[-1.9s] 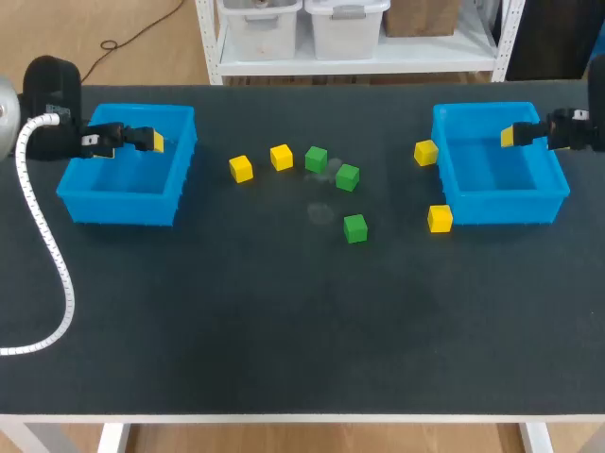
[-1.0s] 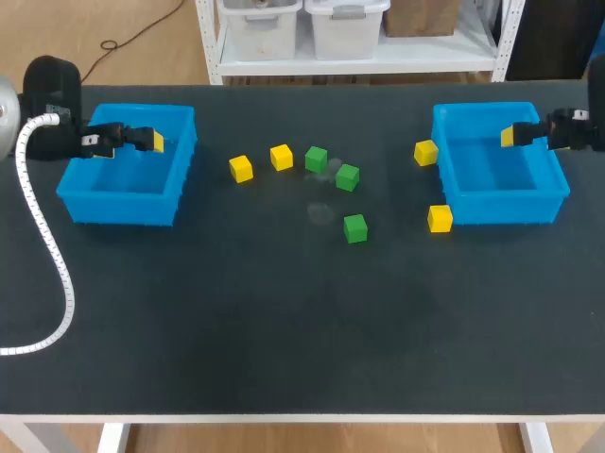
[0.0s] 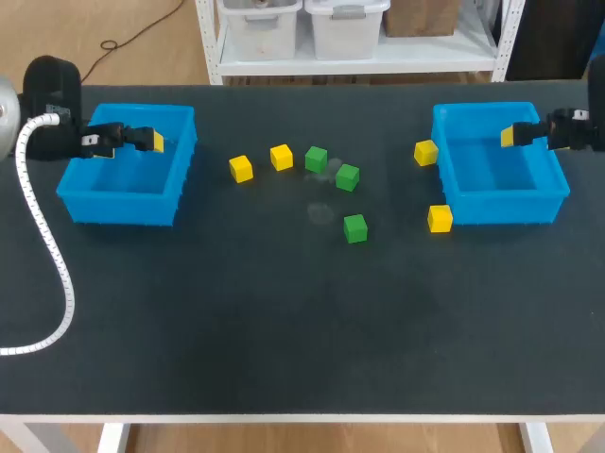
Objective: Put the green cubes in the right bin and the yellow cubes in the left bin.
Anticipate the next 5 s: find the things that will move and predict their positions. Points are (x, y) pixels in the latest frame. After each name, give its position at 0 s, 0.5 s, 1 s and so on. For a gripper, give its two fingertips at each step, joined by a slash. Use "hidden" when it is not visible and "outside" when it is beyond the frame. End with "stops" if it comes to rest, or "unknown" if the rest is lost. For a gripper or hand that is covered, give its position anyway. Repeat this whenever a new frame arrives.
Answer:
green cube: (347, 177) (347, 177) (347, 177) (347, 177) (347, 178) (350, 176) (362, 163) (389, 159) (425, 160) (454, 161) hidden
robot's right gripper: (506, 141)/(549, 144) (503, 140)/(546, 140) (434, 138)/(478, 124) (372, 161)/(415, 139) (344, 180)/(381, 151) (336, 185)/(369, 154) (346, 176)/(359, 164) (407, 110)/(423, 101) (463, 116)/(491, 106) (386, 118)/(431, 90) (331, 146)/(367, 116)

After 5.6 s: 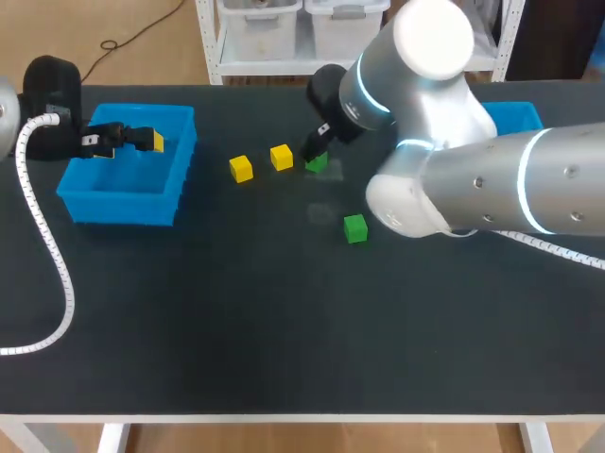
green cube: (316, 160) (320, 159) (338, 145) (400, 113) (475, 129) (495, 170) hidden hidden (503, 186) (503, 186) hidden
green cube: (355, 228) (355, 228) (355, 228) (355, 228) (355, 228) (355, 228) (355, 228) (355, 228) (356, 227) (356, 223) (407, 160)
robot's right gripper: (308, 155)/(341, 128) (306, 165)/(334, 143) (320, 144)/(333, 135) (400, 112)/(415, 107) (466, 121)/(491, 114) (434, 148)/(480, 125) (363, 196)/(409, 176) (331, 225)/(378, 204) (327, 233)/(374, 212) (345, 224)/(362, 217) (389, 153)/(408, 148)

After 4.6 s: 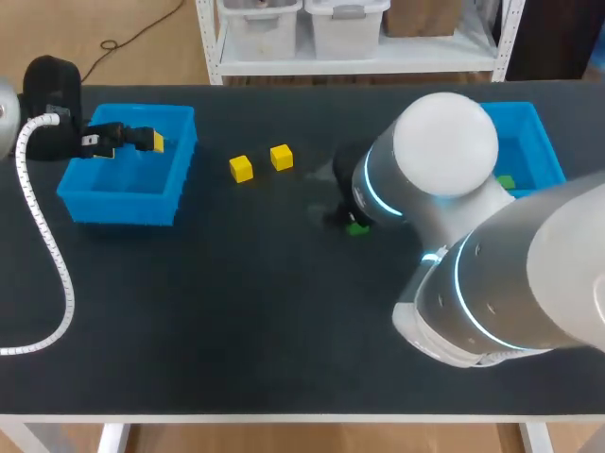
green cube: (356, 222) (420, 144) (482, 137) (480, 170) stops
robot's left gripper: (113, 153)/(158, 148) (113, 153)/(158, 148) (113, 153)/(158, 148) (113, 153)/(158, 148) (113, 153)/(158, 148) (113, 153)/(158, 148) (111, 150)/(157, 150) (170, 112)/(212, 132) (216, 139)/(263, 152) (219, 151)/(267, 161) (215, 158)/(263, 167)
robot's right gripper: (346, 217)/(363, 210) (413, 135)/(432, 132) (475, 130)/(496, 128) (468, 115)/(523, 110) (464, 105)/(522, 99) stops

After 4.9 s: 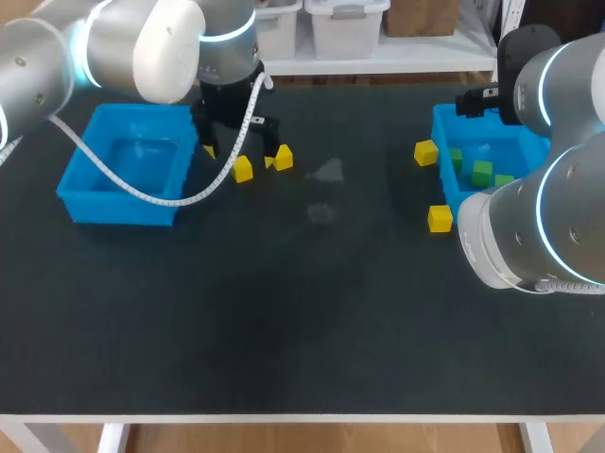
yellow cube: (241, 169) (241, 169) (246, 171) (244, 174) (242, 176) (243, 176) (239, 163) (233, 141) (162, 104) (155, 190) (155, 190)
robot's left gripper: (217, 156)/(265, 165) (219, 160)/(266, 170) (237, 161)/(262, 168) (244, 159)/(244, 159) (224, 161)/(254, 175) (217, 166)/(259, 185) (232, 176)/(251, 184) (221, 139)/(242, 147) (145, 103)/(169, 110) (142, 121)/(192, 135) (224, 136)/(266, 158)

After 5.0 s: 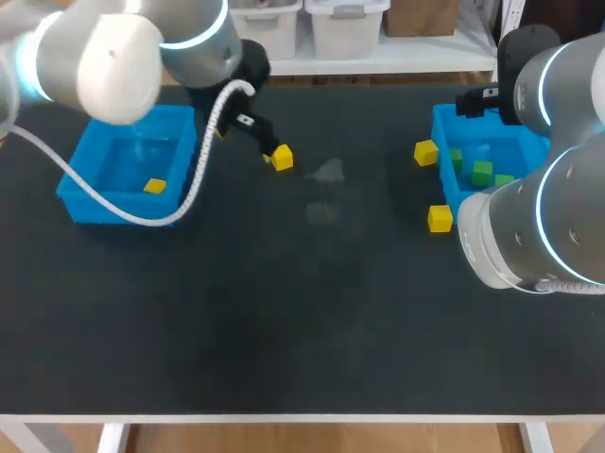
yellow cube: (281, 158) (281, 158) (281, 158) (280, 158) (248, 117) (188, 111) (150, 155) (135, 173) (135, 173) hidden hidden
robot's left gripper: (224, 136)/(266, 158) (255, 136)/(286, 165) (266, 136)/(290, 166) (276, 154)/(285, 164) (248, 99)/(259, 109) (166, 104)/(181, 113) (131, 140)/(159, 151) (231, 114)/(268, 141) (299, 130)/(327, 162) (358, 141)/(383, 175) (389, 139)/(413, 174)

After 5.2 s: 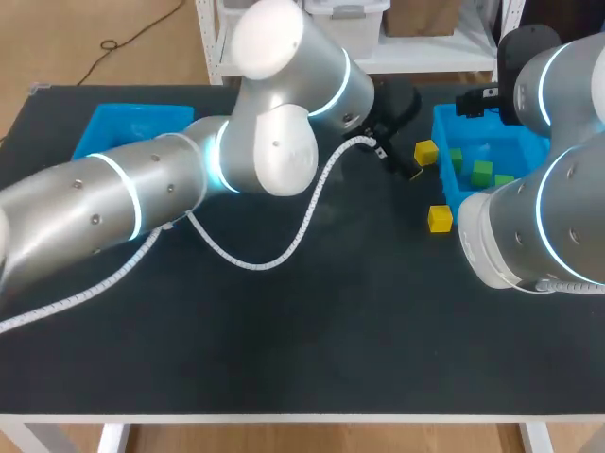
yellow cube: (426, 153) (426, 153) (426, 153) (426, 153) (426, 153) (393, 127) (351, 94) hidden hidden (134, 132) (134, 200)
robot's left gripper: (392, 138)/(415, 174) (394, 137)/(413, 172) (402, 136)/(420, 170) (410, 138)/(427, 173) (415, 151)/(422, 165) (402, 140)/(409, 151) (335, 98)/(345, 107) (246, 94)/(260, 101) (165, 90)/(182, 96) (110, 131)/(131, 138) (139, 119)/(190, 146)

